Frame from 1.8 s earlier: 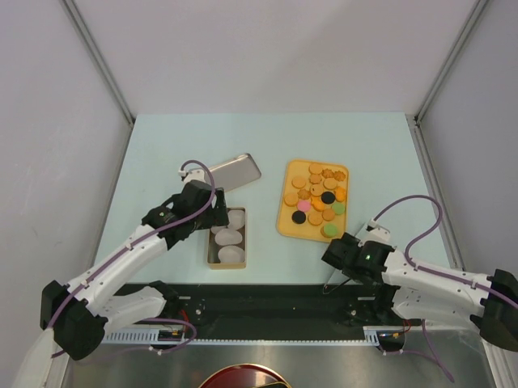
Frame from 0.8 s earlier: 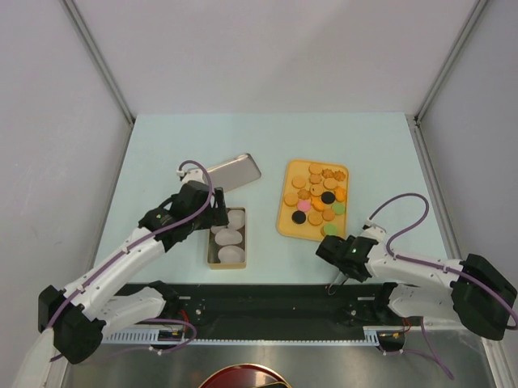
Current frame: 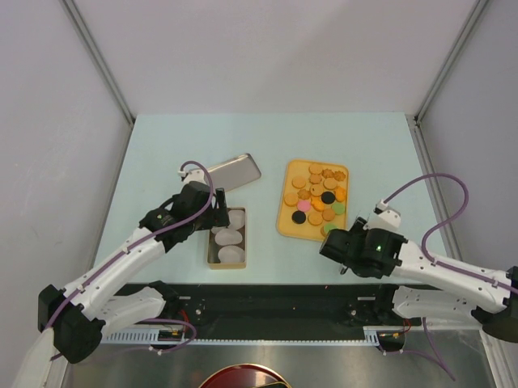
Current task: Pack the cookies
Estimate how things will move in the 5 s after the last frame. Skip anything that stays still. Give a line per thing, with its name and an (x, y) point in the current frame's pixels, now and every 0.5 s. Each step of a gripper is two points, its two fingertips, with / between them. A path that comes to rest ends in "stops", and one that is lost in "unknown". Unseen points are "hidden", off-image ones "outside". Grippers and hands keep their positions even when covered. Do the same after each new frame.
metal tongs: (355, 241) (351, 205) (329, 201) (313, 219) (311, 235) (312, 239) (311, 240) (310, 240) (309, 234) (289, 229) (263, 228)
black round cookie: (299, 217) (299, 217) (299, 217) (299, 217) (299, 217) (299, 217) (299, 217) (298, 218) (294, 212) (270, 209) (241, 210)
robot's left gripper: (199, 218)/(227, 215) (199, 219)/(227, 215) (200, 219)/(228, 216) (200, 219)/(228, 216) (201, 220)/(229, 217) (201, 220)/(229, 217) (201, 220)/(229, 218) (201, 220)/(229, 218) (201, 220)/(229, 218) (196, 215)/(224, 211) (179, 214)/(207, 207)
robot's right gripper: (348, 240)/(358, 246) (345, 208)/(363, 212) (324, 198)/(334, 198) (308, 218)/(322, 215) (305, 243)/(319, 240) (306, 241)/(321, 238) (307, 245)/(322, 242) (304, 245)/(318, 243) (305, 239)/(315, 237) (292, 228)/(302, 225) (259, 231)/(268, 228)

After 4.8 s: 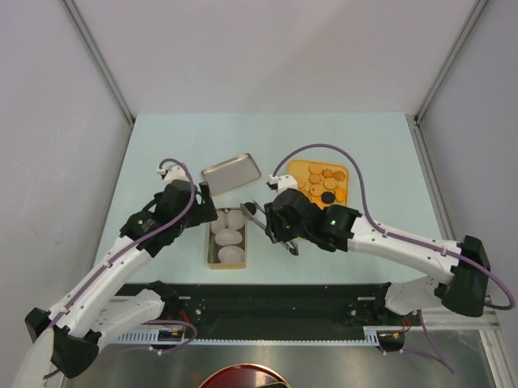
metal tongs: (271, 227) (252, 230) (247, 239) (247, 244) (251, 243) (267, 234) (294, 225) (307, 219) (304, 220) (301, 217) (298, 220)
black round cookie: (250, 209) (229, 213) (224, 226) (226, 234) (229, 240) stops
robot's right gripper: (268, 230)/(277, 227) (249, 233)/(258, 229) (245, 248)/(254, 242) (247, 253)/(257, 247) (245, 254)/(259, 246) (284, 218)/(300, 215) (307, 220)/(322, 218) (302, 221)/(317, 219) (298, 222)/(313, 219) (295, 219)/(309, 216) (292, 223)/(305, 221)

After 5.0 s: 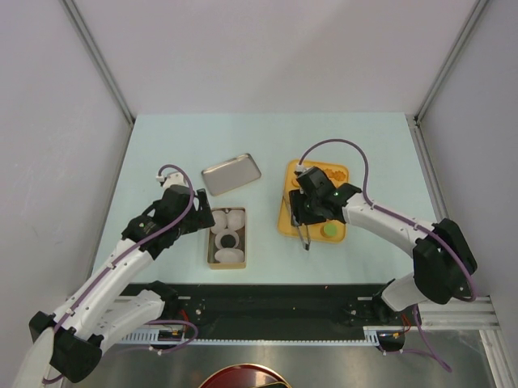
metal tongs: (298, 221) (297, 208) (292, 211) (259, 231) (246, 226) (241, 226) (241, 225) (247, 215) (312, 214) (323, 229) (323, 237)
orange round cookie: (290, 198) (283, 190) (273, 195) (236, 218) (221, 215) (217, 217) (220, 220) stops
robot's left gripper: (182, 222)/(210, 215) (182, 222)/(210, 215) (180, 222)/(208, 215) (172, 222)/(200, 212) (172, 222)/(200, 212) (173, 222)/(201, 213) (174, 223)/(201, 213) (174, 223)/(201, 213) (176, 222)/(204, 213) (179, 223)/(206, 214) (181, 223)/(208, 215)
robot's right gripper: (292, 223)/(305, 221) (295, 210)/(305, 209) (288, 214)/(298, 212) (258, 235)/(267, 230) (241, 232)/(250, 228) (237, 231)/(247, 227) (236, 230)/(249, 223) (244, 219)/(260, 212) (308, 222)/(325, 221) (319, 231)/(336, 230) (317, 237)/(333, 237)

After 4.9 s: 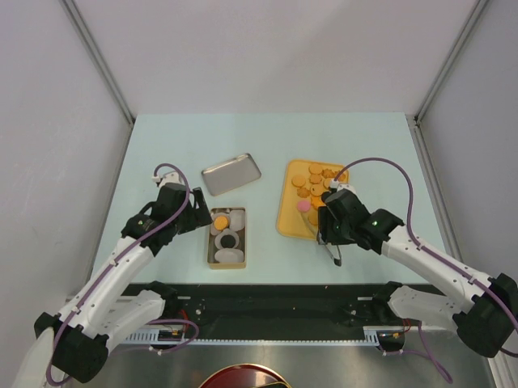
metal tongs: (323, 237) (321, 237) (319, 238) (319, 240) (321, 244) (313, 230) (310, 231) (312, 232) (309, 234) (310, 236) (312, 244)
orange round cookie: (315, 218) (313, 218) (310, 219) (308, 220) (307, 219) (295, 214) stops
robot's right gripper: (318, 238)/(334, 237) (316, 238)/(331, 238) (312, 241)/(327, 241) (315, 245)/(330, 245) (318, 244)/(327, 244) (309, 229)/(316, 229) (307, 231)/(323, 230) (308, 235)/(325, 235) (305, 235)/(319, 234) (305, 235)/(318, 235) (311, 247)/(324, 246)

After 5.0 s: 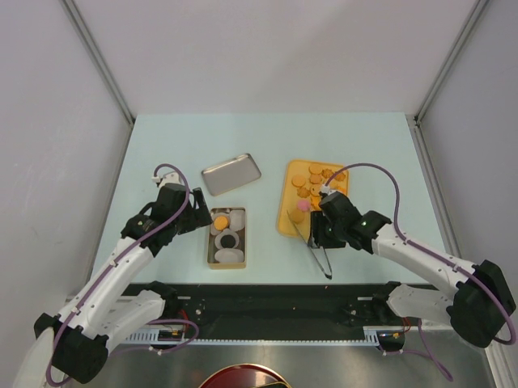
metal tongs: (313, 243) (304, 249) (304, 249) (304, 249) (300, 248) (298, 237) (319, 221) (322, 223) (312, 228) (308, 237) (306, 232)
robot's right gripper: (309, 244)/(322, 243) (309, 251)/(325, 250) (290, 263)/(316, 258) (286, 261)/(313, 258) (293, 254)/(305, 254) (290, 245)/(302, 245) (323, 221)/(324, 221) (316, 228)/(324, 227) (306, 235)/(322, 232) (303, 243)/(320, 240) (306, 243)/(322, 240)

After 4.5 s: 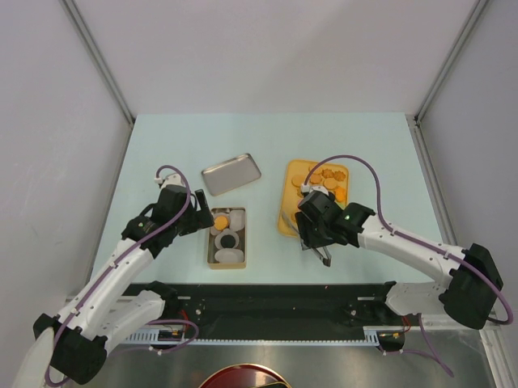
metal tongs: (308, 237) (306, 233) (304, 228) (288, 225) (267, 232) (256, 250) (253, 260) (255, 264) (254, 266) (256, 265) (311, 231)
orange round cookie: (299, 216) (293, 211) (288, 207) (268, 203) (245, 213) (230, 233) (228, 244) (229, 247) (229, 250) (230, 255) (231, 257)
robot's right gripper: (303, 244)/(320, 240) (306, 243)/(322, 240) (310, 243)/(320, 241) (281, 229)/(291, 226) (262, 236)/(271, 232) (254, 257)/(263, 251) (253, 270)/(261, 263) (254, 273)/(262, 266) (253, 275)/(263, 267) (252, 277)/(266, 266) (308, 226)/(325, 222)

